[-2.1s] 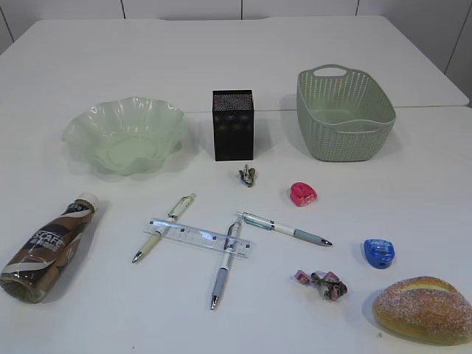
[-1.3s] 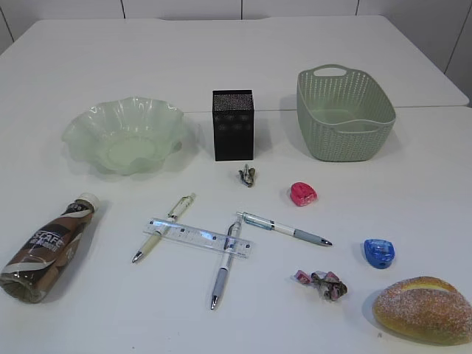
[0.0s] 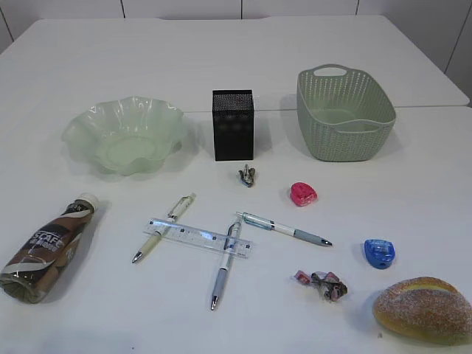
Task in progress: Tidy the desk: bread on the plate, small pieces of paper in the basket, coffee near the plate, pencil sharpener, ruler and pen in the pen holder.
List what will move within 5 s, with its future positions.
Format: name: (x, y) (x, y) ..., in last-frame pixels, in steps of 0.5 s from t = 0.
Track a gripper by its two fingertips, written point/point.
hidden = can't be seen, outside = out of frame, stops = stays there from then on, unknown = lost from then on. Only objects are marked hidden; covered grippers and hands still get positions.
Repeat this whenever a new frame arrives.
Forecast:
robot's right gripper: outside outside outside outside outside (461, 300)/outside (459, 286)/outside (451, 316)/(464, 270) (458, 338)/(466, 290) (448, 319)/(455, 271) (447, 330)/(453, 283)

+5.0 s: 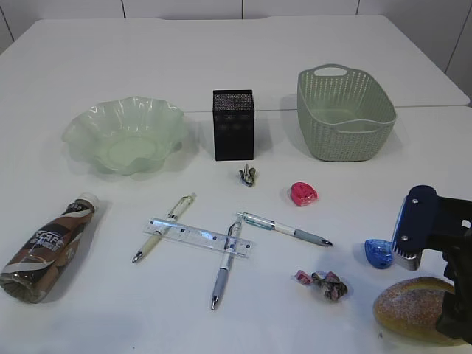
sugared bread roll: (423, 310) (422, 309) (420, 307) (419, 307) (422, 325) (414, 297) (337, 222) (276, 182) (252, 156) (236, 131) (220, 107)
robot's left gripper: outside outside outside outside outside outside outside outside outside (60, 131)/(65, 103) (98, 115)/(97, 89)
robot's right gripper: (447, 330)/(453, 283) (440, 334)/(445, 288) (435, 334)/(441, 289) (435, 324)/(439, 300) (440, 339)/(446, 319) (429, 309)/(439, 292) (346, 217)/(359, 209) (284, 181)/(296, 180) (254, 149)/(265, 153) (239, 122)/(250, 130) (231, 106)/(242, 116)

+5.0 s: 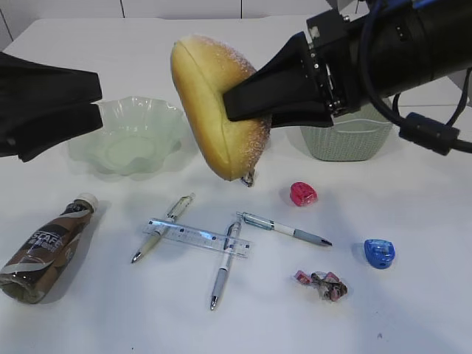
sugared bread roll: (220, 107) (218, 99) stops
robot's left gripper: (98, 115)/(97, 89) (103, 105)/(102, 75) (165, 82)/(166, 49) (188, 79)/(190, 44) (191, 83)/(193, 49) (212, 72)/(217, 37) (232, 76)/(239, 46) (232, 72)/(237, 54) (231, 72)/(237, 57) stops
robot's right gripper: (231, 106)/(242, 116) (228, 95)/(238, 107) (228, 95)/(238, 107) (228, 95)/(238, 107) (228, 95)/(238, 107) (227, 94)/(237, 106) (227, 94)/(237, 106) (228, 96)/(238, 107) (229, 97)/(239, 107) (225, 93)/(243, 111) (223, 91)/(246, 116)

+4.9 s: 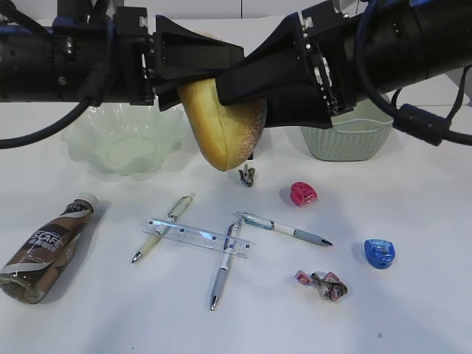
sugared bread roll: (220, 99) (219, 100) (215, 99) (211, 99) (204, 98) (185, 102) (159, 123) (119, 138) (70, 114) (58, 96) (82, 88)
robot's left gripper: (230, 72)/(236, 58) (230, 74)/(236, 60) (230, 73)/(236, 59) (222, 72)/(228, 58) (216, 72)/(221, 57) (198, 78)/(203, 65) (174, 105)/(183, 98) (132, 120)/(145, 122) (74, 91)/(91, 96) (53, 82)/(72, 85) (86, 64)/(104, 67)
robot's right gripper: (222, 89)/(245, 114) (225, 99)/(248, 122) (228, 102)/(251, 123) (236, 104)/(260, 122) (253, 136)/(277, 143) (307, 190)/(333, 180) (355, 198)/(386, 181) (364, 198)/(397, 181) (370, 197)/(404, 180) (391, 185)/(433, 169) (387, 179)/(431, 167)

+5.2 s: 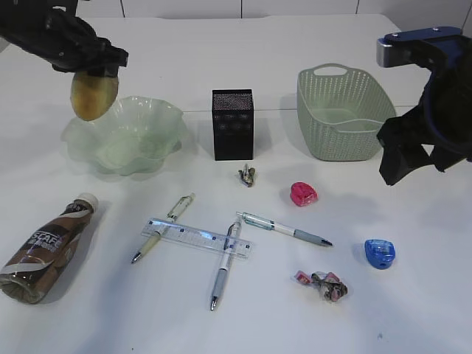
sugared bread roll: (95, 86) (114, 118) (119, 122) (121, 131) (124, 132) (133, 129) stops
robot's left gripper: (97, 68)/(113, 70) (114, 99)/(130, 100) (119, 102)/(135, 103) (119, 110)/(137, 111) (115, 115)/(143, 116) (112, 104)/(145, 104) (93, 93)/(128, 95) (51, 80)/(90, 83) (2, 53)/(45, 59) outside/(24, 26) outside/(24, 26)
robot's right gripper: (387, 178)/(431, 167) (386, 178)/(431, 167) (386, 178)/(431, 167) (386, 178)/(431, 167) (386, 178)/(431, 168) (385, 181)/(431, 171) (394, 194)/(441, 184) (378, 207)/(425, 203) (350, 230)/(393, 213) (334, 253)/(373, 233) (308, 263)/(342, 241)

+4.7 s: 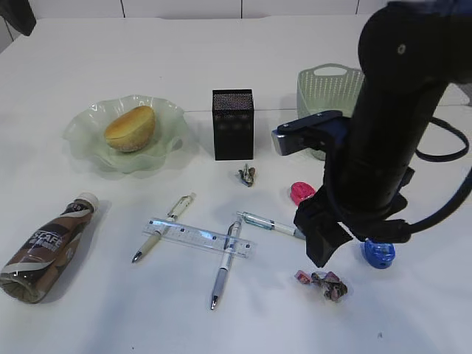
crumpled pink and grey paper: (324, 285) (324, 285) (324, 285) (324, 285) (324, 285) (324, 285) (326, 287) (329, 290) (319, 250) (304, 193) (313, 126)
robot's right gripper: (318, 258)/(355, 237) (307, 267)/(340, 244) (305, 277)/(336, 252) (310, 287)/(340, 261) (312, 298)/(341, 272) (310, 298)/(340, 273) (318, 292)/(333, 279) (330, 290)/(331, 289) (330, 279)/(331, 278) (313, 221)/(314, 221) (311, 124)/(312, 123)

